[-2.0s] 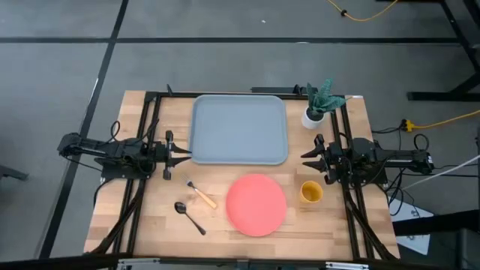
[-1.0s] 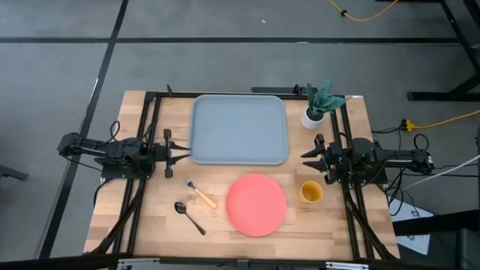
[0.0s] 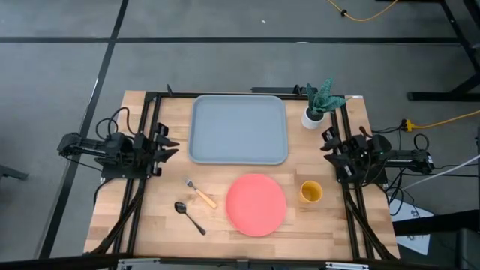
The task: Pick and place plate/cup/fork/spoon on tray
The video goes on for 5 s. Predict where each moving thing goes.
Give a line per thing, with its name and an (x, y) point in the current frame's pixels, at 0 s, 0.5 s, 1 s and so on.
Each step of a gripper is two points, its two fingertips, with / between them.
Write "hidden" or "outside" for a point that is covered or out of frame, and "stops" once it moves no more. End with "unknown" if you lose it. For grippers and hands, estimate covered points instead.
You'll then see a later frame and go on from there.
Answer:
yellow cup: (311, 192) (311, 192) (311, 192) (311, 192) (311, 192) (311, 192) (311, 192) (310, 192) (306, 192) (261, 158) (253, 102)
robot's right gripper: (324, 156)/(321, 149) (358, 163)/(354, 155) (309, 157)/(306, 151) (307, 177)/(306, 171) (312, 177)/(313, 172) (315, 183)/(316, 178) (313, 185)/(314, 180) (312, 187)/(313, 181) (309, 187)/(309, 187) (265, 157)/(265, 157) (255, 88)/(255, 88)

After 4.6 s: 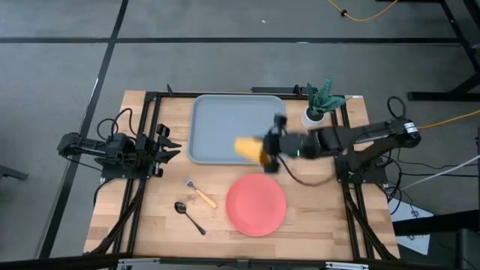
yellow cup: (251, 149) (253, 91) (271, 101) (273, 105) (274, 108) (274, 108) (275, 109) (275, 109) (275, 109) (275, 109) hidden
robot's right gripper: (255, 139)/(255, 139) (259, 86)/(259, 86) (274, 98)/(274, 98) (277, 106)/(277, 105) (276, 106)/(277, 106) (276, 106)/(276, 105) (279, 106)/(280, 105) (278, 108)/(281, 104) (278, 102)/(281, 98) (267, 117)/(270, 115) (276, 158)/(277, 154)

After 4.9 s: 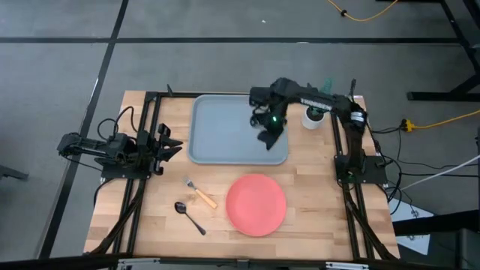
pink plate: (256, 205) (256, 205) (256, 205) (254, 206) (253, 208) (251, 209) (234, 177) (224, 138) (233, 129) stops
robot's right gripper: (269, 150)/(271, 147) (299, 167)/(302, 162) (286, 181)/(289, 178) (279, 181)/(282, 177) (270, 186)/(272, 183) (265, 192)/(267, 189) (248, 182)/(248, 182) (247, 120)/(248, 120) (254, 122)/(254, 122) (255, 123)/(257, 123) (259, 126)/(261, 126)

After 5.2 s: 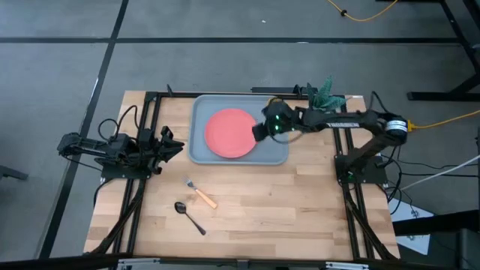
robot's left gripper: (184, 144)/(183, 147) (185, 145)/(184, 148) (188, 142)/(188, 144) (187, 133)/(187, 135) (207, 146)/(208, 149) (206, 141)/(208, 143) (205, 138)/(207, 141) (202, 141)/(203, 144) (208, 141)/(209, 143) (196, 140)/(198, 143) (177, 153)/(178, 157)
robot's right gripper: (253, 132)/(255, 131) (255, 170)/(256, 168) (279, 188)/(280, 185) (283, 172)/(284, 169) (284, 171)/(285, 169) (283, 168)/(284, 165) (285, 166)/(287, 164) (287, 165)/(288, 163) (287, 165)/(288, 163) (287, 165)/(288, 163) (283, 169)/(285, 166)

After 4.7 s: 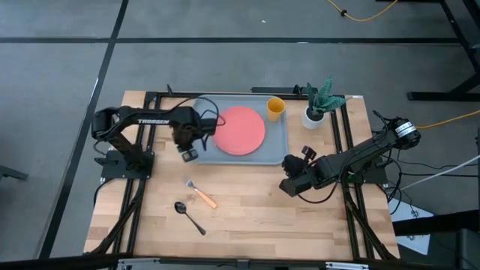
robot's left gripper: (180, 146)/(181, 150) (187, 155)/(188, 159) (188, 165)/(188, 169) (196, 159)/(196, 163) (196, 159)/(196, 162) (197, 158)/(197, 162) (197, 158)/(198, 162) (197, 158)/(198, 162) (197, 156)/(198, 159) (198, 188)/(199, 191) (181, 218)/(185, 218)
robot's right gripper: (286, 167)/(288, 165) (280, 170)/(282, 168) (290, 158)/(292, 156) (294, 168)/(293, 165) (298, 168)/(298, 165) (303, 178)/(302, 176) (299, 164)/(298, 161) stops

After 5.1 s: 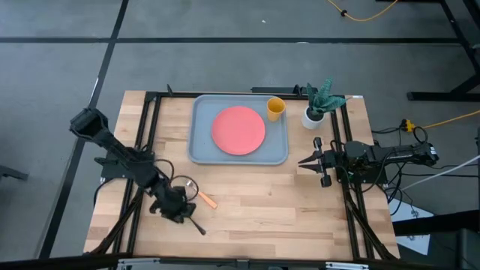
dark metal spoon: (189, 218) (189, 218) (190, 209) (189, 198) (186, 188) (185, 188) (185, 188) (185, 188) (185, 188) (188, 180) (198, 136)
robot's left gripper: (181, 224)/(184, 224) (181, 224)/(185, 225) (187, 209)/(190, 209) (176, 197)/(180, 198) (175, 187)/(179, 189) (192, 193)/(196, 193) (184, 190)/(187, 189) (182, 187)/(186, 186) (183, 187)/(184, 187) (187, 176)/(187, 176) (200, 135)/(200, 135)

